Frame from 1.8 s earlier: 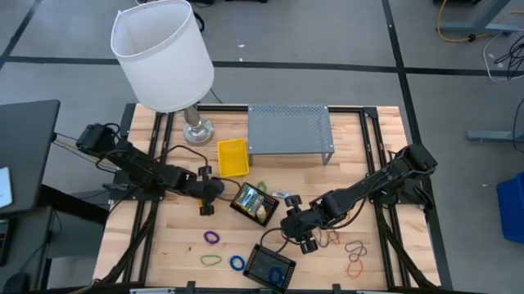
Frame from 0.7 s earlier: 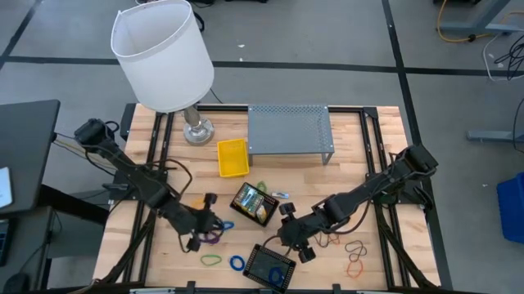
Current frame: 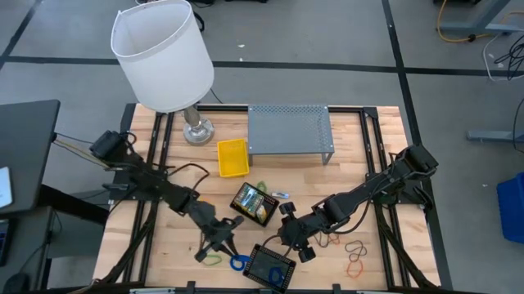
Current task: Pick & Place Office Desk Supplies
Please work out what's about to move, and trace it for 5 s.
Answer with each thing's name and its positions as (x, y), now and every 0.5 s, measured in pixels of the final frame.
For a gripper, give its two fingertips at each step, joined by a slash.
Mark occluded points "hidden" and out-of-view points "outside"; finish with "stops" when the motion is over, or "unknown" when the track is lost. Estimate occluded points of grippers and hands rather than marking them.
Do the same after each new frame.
blue hair tie: (242, 259) (253, 263) (260, 261) (264, 265) stops
purple hair tie: hidden (211, 238) (211, 238) (211, 238) hidden hidden hidden (235, 258) (243, 261) (251, 260) (256, 262)
robot's left gripper: (238, 259)/(237, 260) (248, 263)/(247, 263) (257, 260)/(251, 265) (256, 253)/(248, 262) (227, 240)/(222, 249) (217, 229)/(214, 237) (217, 235)/(216, 236) (234, 247)/(234, 248) (250, 255)/(250, 255) (259, 253)/(258, 253) (262, 259)/(262, 259)

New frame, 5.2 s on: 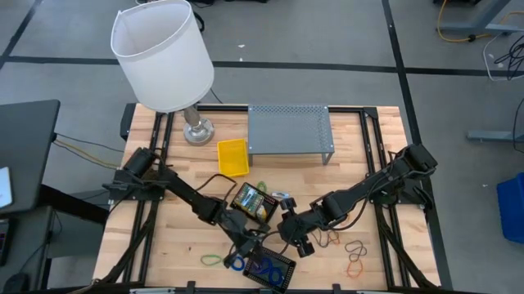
robot's left gripper: (264, 265)/(264, 265) (267, 260)/(261, 267) (264, 251)/(257, 259) (233, 226)/(229, 236) (208, 203)/(210, 212) (203, 205)/(205, 213) (207, 216)/(207, 216) (230, 244)/(229, 245) (250, 260)/(249, 260) (256, 261)/(253, 263) (261, 256)/(251, 266)

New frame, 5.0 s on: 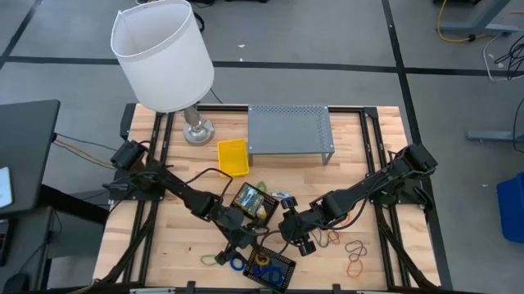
blue hair tie: (237, 263) (237, 263) (237, 263) (238, 263) (241, 261) (243, 260) (235, 253) (242, 252) (252, 260) (257, 262) (259, 262)
robot's left gripper: (261, 256)/(251, 266) (244, 252)/(236, 262) (239, 249)/(234, 260) (241, 255)/(235, 266) (245, 250)/(242, 257) (241, 254)/(241, 255) (235, 245)/(235, 246) (245, 249)/(245, 250) (258, 256)/(257, 256) (260, 257)/(260, 257) (266, 253)/(261, 260)

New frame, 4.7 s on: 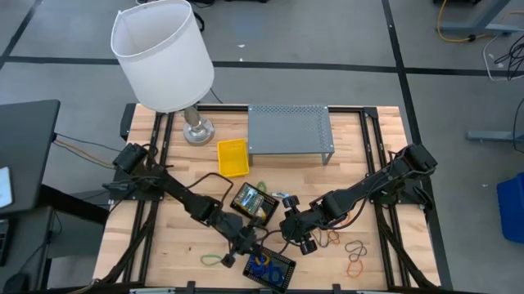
robot's left gripper: (262, 257)/(261, 258) (265, 255)/(258, 264) (259, 247)/(252, 258) (234, 215)/(229, 226) (226, 220)/(221, 230) (212, 233)/(207, 242) (213, 244)/(210, 253) (214, 256)/(211, 265) (215, 252)/(214, 255) (216, 246)/(216, 246) (215, 248)/(215, 249)
robot's right gripper: (287, 235)/(283, 225) (287, 235)/(283, 225) (290, 236)/(286, 226) (272, 257)/(266, 248) (277, 239)/(271, 229) (291, 225)/(287, 217) (311, 213)/(308, 206) (311, 211)/(308, 203) stops

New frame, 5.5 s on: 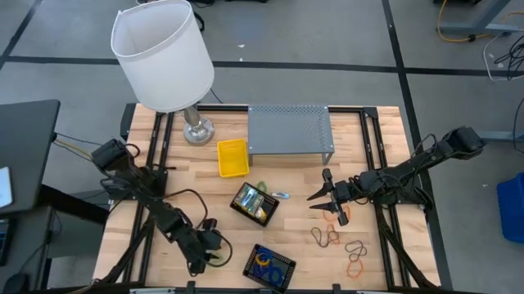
green rubber band: (211, 260) (211, 260) hidden hidden hidden hidden hidden hidden hidden (232, 159) (233, 163)
robot's left gripper: (221, 249)/(218, 259) (221, 252)/(219, 262) (220, 255)/(220, 255) (219, 243)/(219, 243) (229, 229)/(229, 229) (239, 254)/(239, 254) (249, 254)/(249, 254) (243, 205)/(243, 205) (241, 160)/(241, 160) (238, 155)/(238, 155) (236, 151)/(239, 160)

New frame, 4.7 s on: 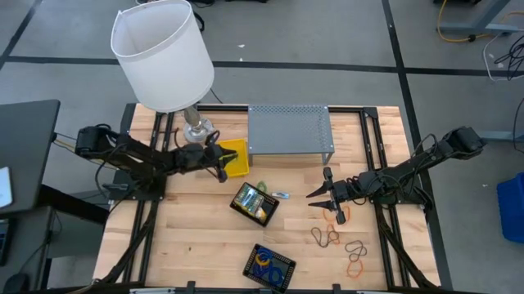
orange rubber band: (332, 235) (332, 235) (332, 235) hidden hidden hidden hidden hidden (270, 180) (260, 164) (258, 163)
robot's left gripper: (237, 153)/(239, 156) (236, 151)/(239, 162) (240, 160)/(241, 172) (238, 170)/(236, 184) (236, 173)/(234, 186) (236, 173)/(234, 186) (236, 172)/(234, 186) (237, 170)/(235, 183) (238, 166)/(236, 179) (255, 162)/(255, 175) (262, 159)/(263, 168)
robot's right gripper: (308, 205)/(306, 197) (308, 205)/(306, 197) (307, 201)/(306, 193) (313, 210)/(312, 204) (332, 227)/(331, 221) (331, 225)/(331, 220) (321, 225)/(321, 225) (293, 201)/(293, 201) (266, 170)/(266, 170) (259, 155)/(259, 155) (259, 156)/(259, 155)

